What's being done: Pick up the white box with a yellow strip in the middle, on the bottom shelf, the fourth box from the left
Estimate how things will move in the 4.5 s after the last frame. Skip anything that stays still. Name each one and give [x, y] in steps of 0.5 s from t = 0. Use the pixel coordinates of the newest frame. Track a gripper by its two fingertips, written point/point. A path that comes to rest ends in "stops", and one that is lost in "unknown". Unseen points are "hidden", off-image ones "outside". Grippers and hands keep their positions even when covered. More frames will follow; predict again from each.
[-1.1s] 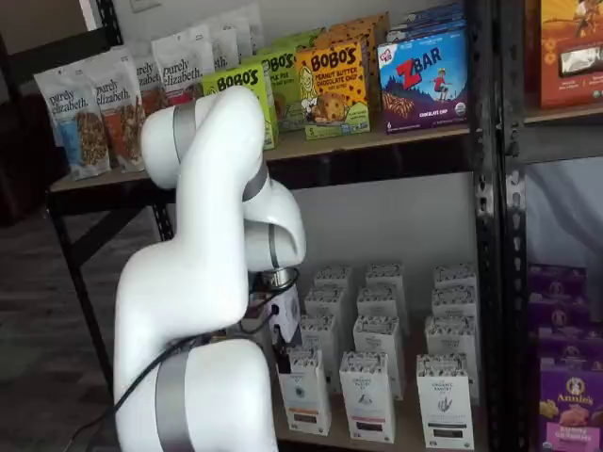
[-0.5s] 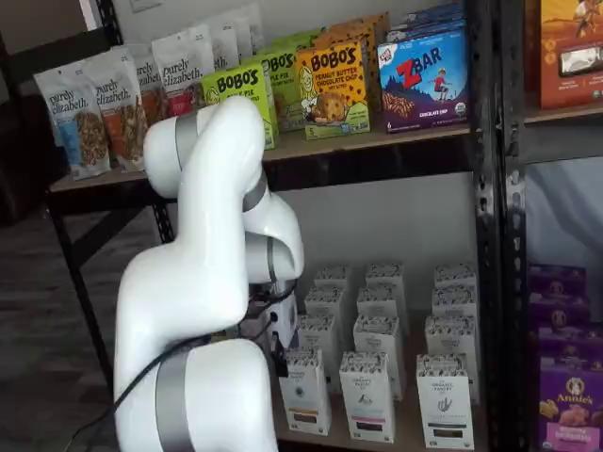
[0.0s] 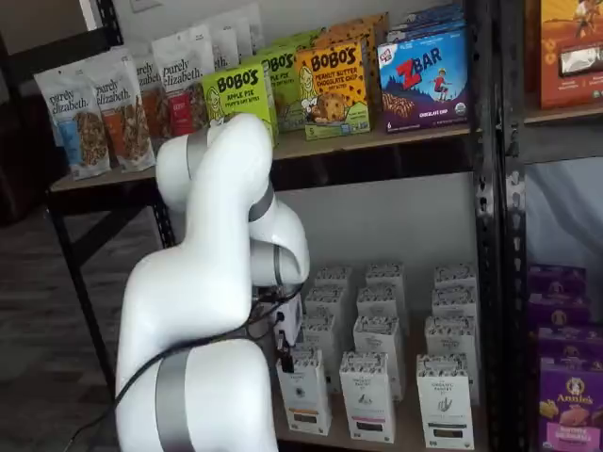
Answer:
white box with yellow strip: [304, 392] [304, 392] [304, 392] [304, 392] [304, 392] [304, 392] [303, 394] [301, 399] [293, 407] [286, 412]
gripper: [288, 361]/[296, 334] [297, 364]/[305, 337] [301, 371]/[308, 345] [301, 375]/[309, 349] [301, 375]/[308, 353] [301, 377]/[307, 357] [300, 376]/[305, 361] [298, 381]/[303, 366] [286, 385]/[292, 369] [278, 386]/[284, 369]

